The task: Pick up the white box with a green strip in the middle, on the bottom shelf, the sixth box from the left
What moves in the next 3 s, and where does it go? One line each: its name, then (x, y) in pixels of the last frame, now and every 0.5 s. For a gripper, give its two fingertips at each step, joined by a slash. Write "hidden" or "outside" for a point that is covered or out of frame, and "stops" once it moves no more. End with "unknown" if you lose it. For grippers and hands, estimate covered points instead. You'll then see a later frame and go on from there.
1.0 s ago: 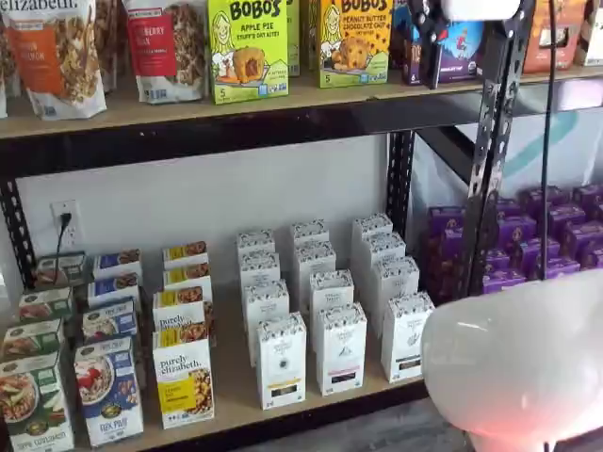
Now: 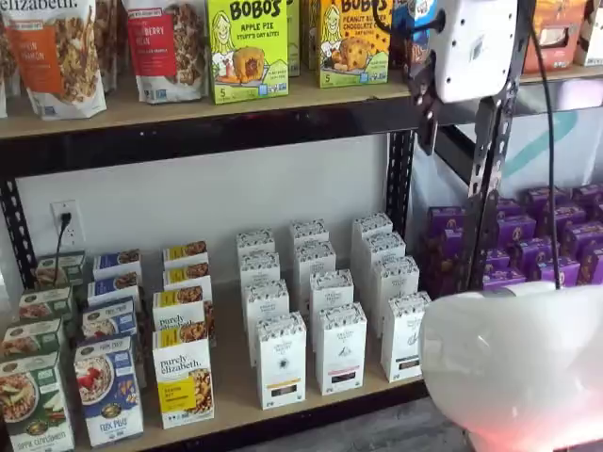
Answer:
white gripper with black fingers: (429, 155)/(485, 152) (424, 210)/(475, 205) (418, 258)/(465, 252) (414, 289)/(458, 283) (411, 312)/(453, 304) (398, 315)/(440, 308) (391, 318)/(432, 310)

